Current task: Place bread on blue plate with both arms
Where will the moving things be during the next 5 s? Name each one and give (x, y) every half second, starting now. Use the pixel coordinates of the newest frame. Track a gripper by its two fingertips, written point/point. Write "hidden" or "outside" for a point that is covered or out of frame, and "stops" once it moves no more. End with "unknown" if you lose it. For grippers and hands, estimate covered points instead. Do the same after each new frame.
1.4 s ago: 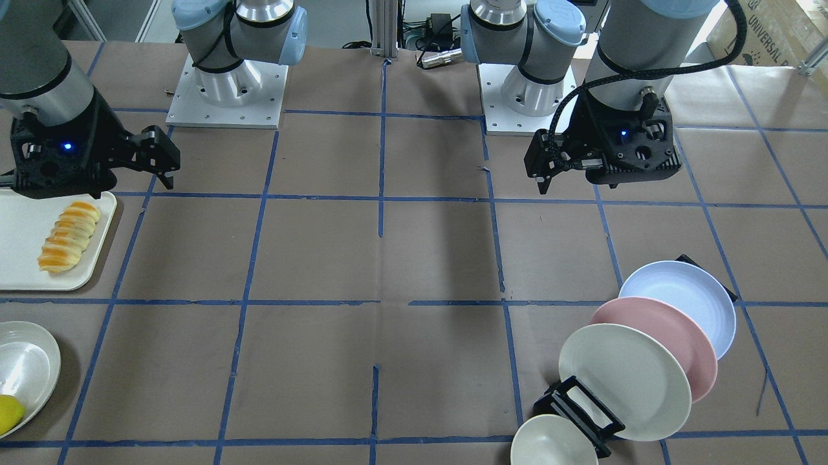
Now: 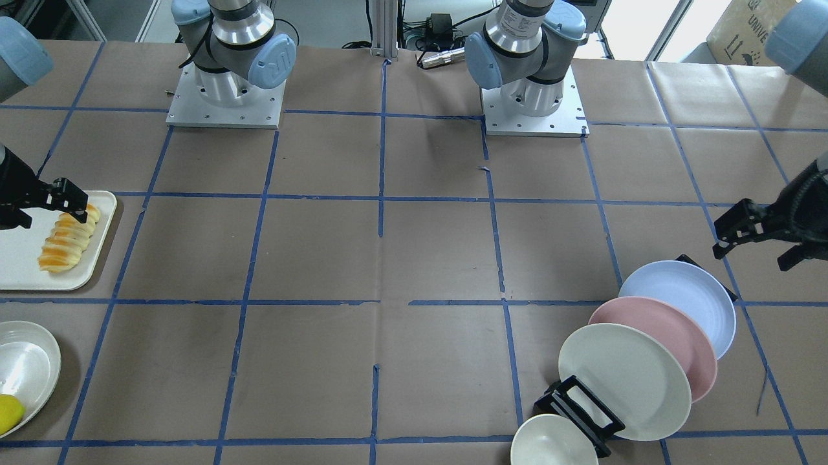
striped bread loaf: (70, 236) (70, 236) (70, 236) (70, 236) (71, 235) (58, 225) (39, 209) (20, 193) (78, 179) (157, 165) (185, 158)
blue plate: (677, 313) (677, 313) (677, 313) (677, 313) (677, 313) (682, 289) (690, 254) (698, 218) (610, 239) (495, 275) (402, 278)
robot's left gripper: (773, 266)/(712, 255) (789, 323)/(737, 310) (757, 364)/(713, 351) (740, 361)/(700, 349) (737, 352)/(705, 343) (727, 345)/(723, 344) (746, 322)/(744, 321) (763, 249)/(761, 248) (706, 230)/(705, 230) (569, 283)/(566, 283) (467, 282)/(465, 282)
robot's right gripper: (82, 221)/(31, 225) (82, 232)/(35, 234) (89, 236)/(45, 238) (90, 235)/(48, 236) (89, 237)/(62, 238) (73, 236)/(66, 237) (36, 213)/(28, 213) (16, 195)/(7, 196) (93, 171)/(83, 172) (165, 164)/(156, 164) (198, 155)/(189, 155)

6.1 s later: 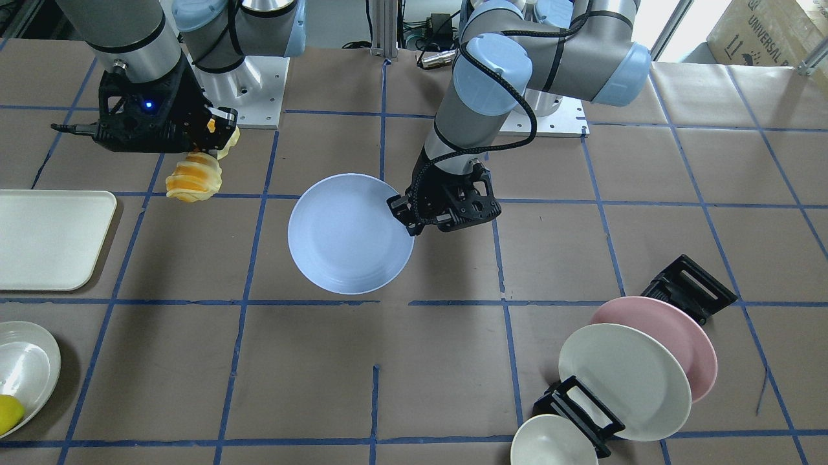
striped bread loaf: (202, 164) (243, 183) (283, 202) (322, 221) (344, 236) (367, 250) (364, 257) (355, 261) stops
blue plate: (351, 234) (354, 243) (358, 253) (361, 261) stops
robot's left gripper: (415, 232)/(413, 233) (430, 228)/(404, 235) (516, 258)/(466, 263) (645, 281)/(592, 282) (676, 296)/(620, 297) (692, 288)/(630, 285) stops
robot's right gripper: (212, 161)/(204, 161) (213, 162)/(204, 162) (251, 175)/(243, 175) (336, 218)/(329, 218) (380, 246)/(373, 247) (374, 249)/(368, 250) (367, 254)/(361, 255) (382, 250)/(347, 255) (381, 255)/(332, 262) (336, 271)/(281, 279) (273, 235)/(212, 239)

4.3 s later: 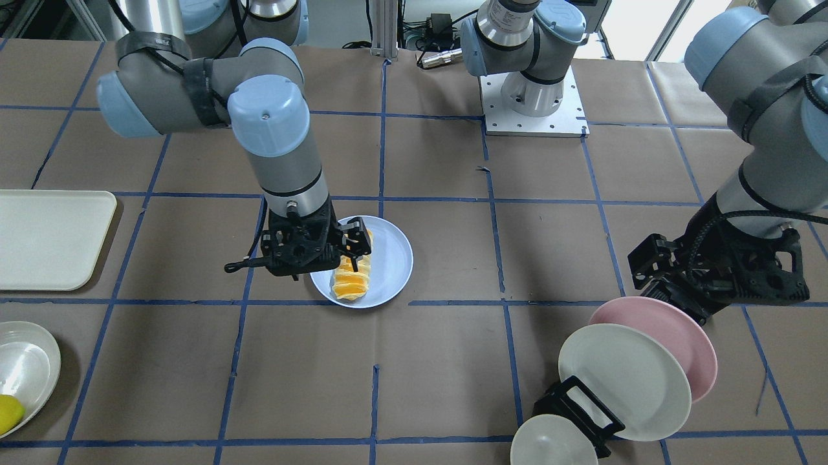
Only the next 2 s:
robot's left gripper: (700, 287)/(638, 284) (694, 286)/(633, 284) (693, 281)/(632, 278) (689, 266)/(628, 263) (671, 258)/(609, 255)
robot's right gripper: (355, 266)/(301, 273) (294, 254)/(234, 261) (255, 188)/(191, 191) (250, 154)/(186, 156) (250, 149)/(186, 151)

